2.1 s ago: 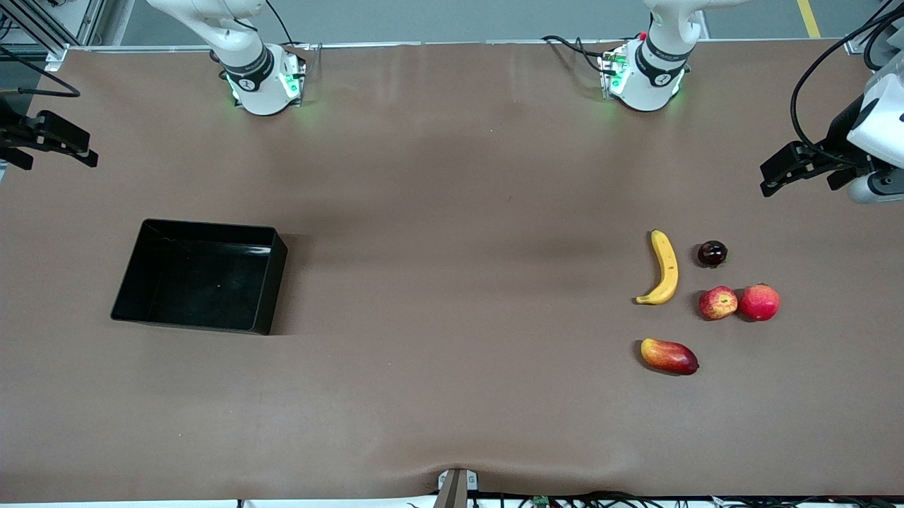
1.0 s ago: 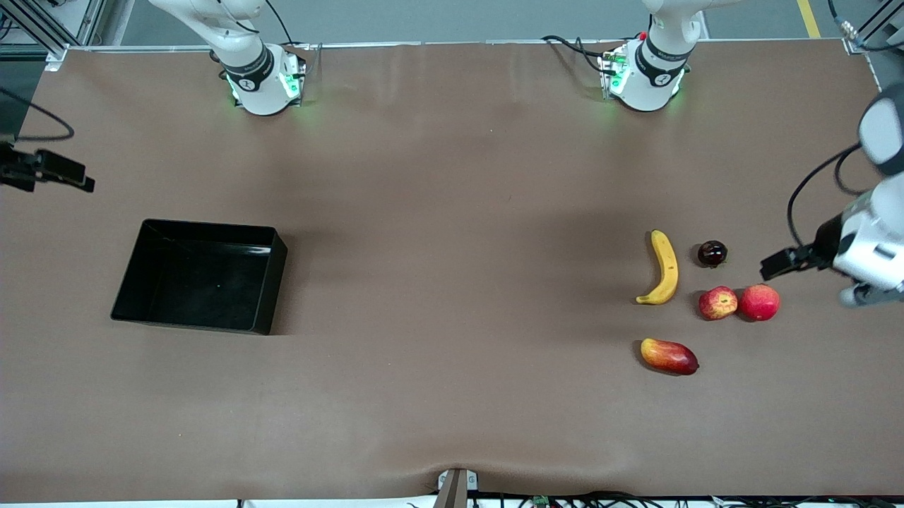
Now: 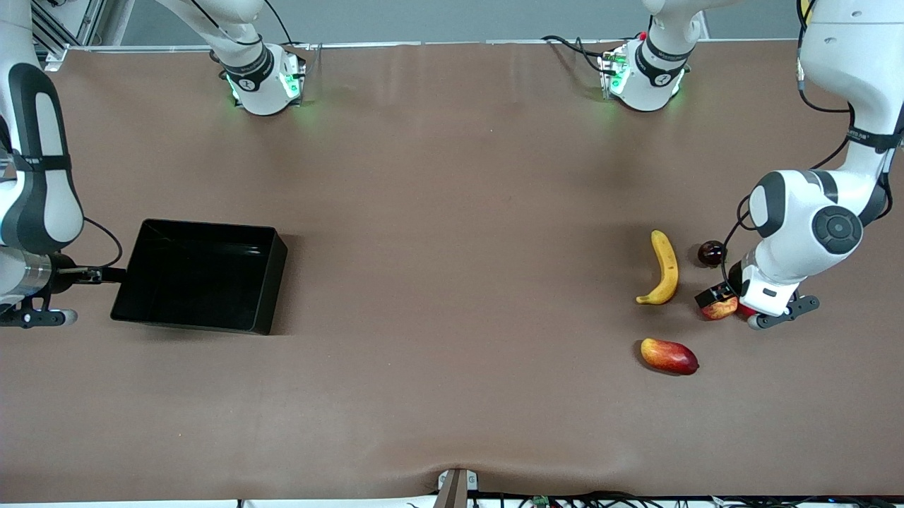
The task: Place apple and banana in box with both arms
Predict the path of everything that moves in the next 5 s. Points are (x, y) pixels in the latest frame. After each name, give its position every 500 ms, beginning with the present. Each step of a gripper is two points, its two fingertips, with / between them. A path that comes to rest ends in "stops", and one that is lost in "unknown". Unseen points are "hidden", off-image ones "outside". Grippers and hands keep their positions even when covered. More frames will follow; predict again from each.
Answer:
black box: (199, 277) (199, 277) (204, 269) (240, 258) (337, 256) (431, 262) (465, 253) stops
red-yellow apple: (718, 302) (718, 302) (725, 313) (740, 316) (756, 304) (740, 295) (689, 281) (627, 261) (540, 232) (507, 231) (493, 230)
robot's left gripper: (702, 304)/(736, 291) (702, 304)/(732, 292) (707, 307)/(730, 298) (723, 312)/(750, 303) (741, 302)/(772, 291) (723, 291)/(755, 279) (670, 276)/(702, 264) (611, 257)/(642, 244) (521, 225)/(551, 215) (484, 230)/(510, 224) (475, 222)/(499, 218)
robot's right gripper: (77, 272)/(120, 272) (124, 262)/(140, 262) (134, 263)/(136, 263) (160, 256)/(162, 255) (270, 256)/(272, 256) (362, 254)/(364, 254) (397, 246)/(406, 246) (353, 266)/(391, 267) (248, 277)/(292, 285) (120, 230)/(172, 235) (39, 168)/(100, 169)

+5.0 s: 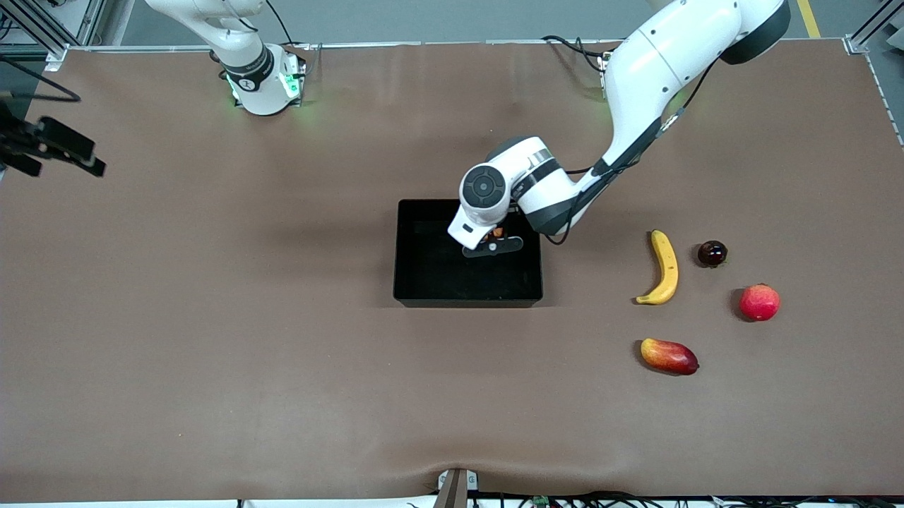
yellow banana: (662, 268) (662, 268) (662, 268) (662, 268) (662, 268) (660, 266) (652, 263) (641, 264) (625, 265) (528, 250) (463, 245)
robot's left gripper: (475, 223)/(499, 219) (467, 230)/(504, 224) (534, 258)/(579, 249) (621, 281)/(665, 270) (660, 301)/(700, 293) (640, 279)/(678, 275) (643, 269)/(680, 268) (655, 270)/(669, 269) (626, 268)/(642, 266) (520, 245)/(535, 240) (450, 244)/(463, 237)

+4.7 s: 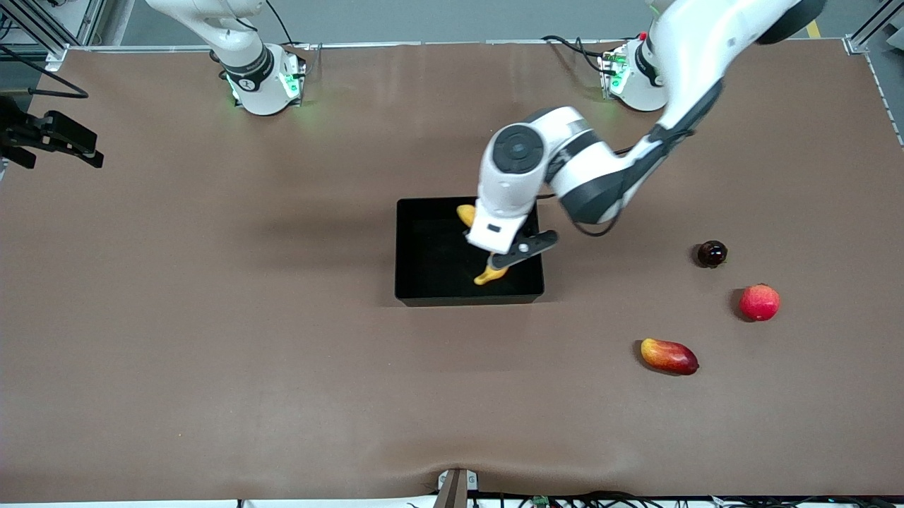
yellow banana: (489, 244) (445, 246) (449, 254) stops
robot's left gripper: (487, 244)/(501, 238) (441, 245)/(454, 239) (449, 252)/(460, 245) (463, 283)/(494, 266) (589, 293)/(635, 277) (663, 258)/(718, 242) (698, 233)/(757, 220) (704, 225)/(765, 213) (746, 205)/(809, 198) (743, 179)/(805, 171) (753, 165)/(816, 157)

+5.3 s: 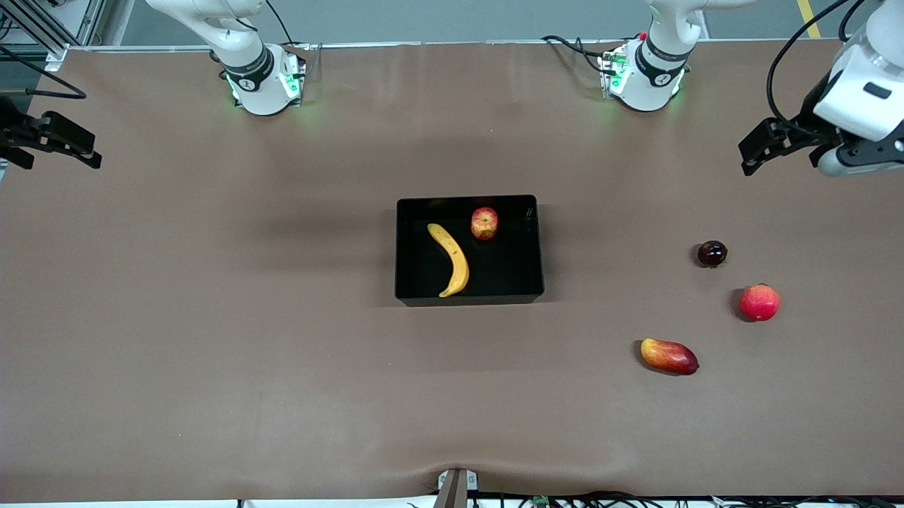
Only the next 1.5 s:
robot's left gripper: (747, 172)/(808, 164) (738, 183)/(799, 175) (733, 190)/(793, 183) (747, 187)/(809, 180)

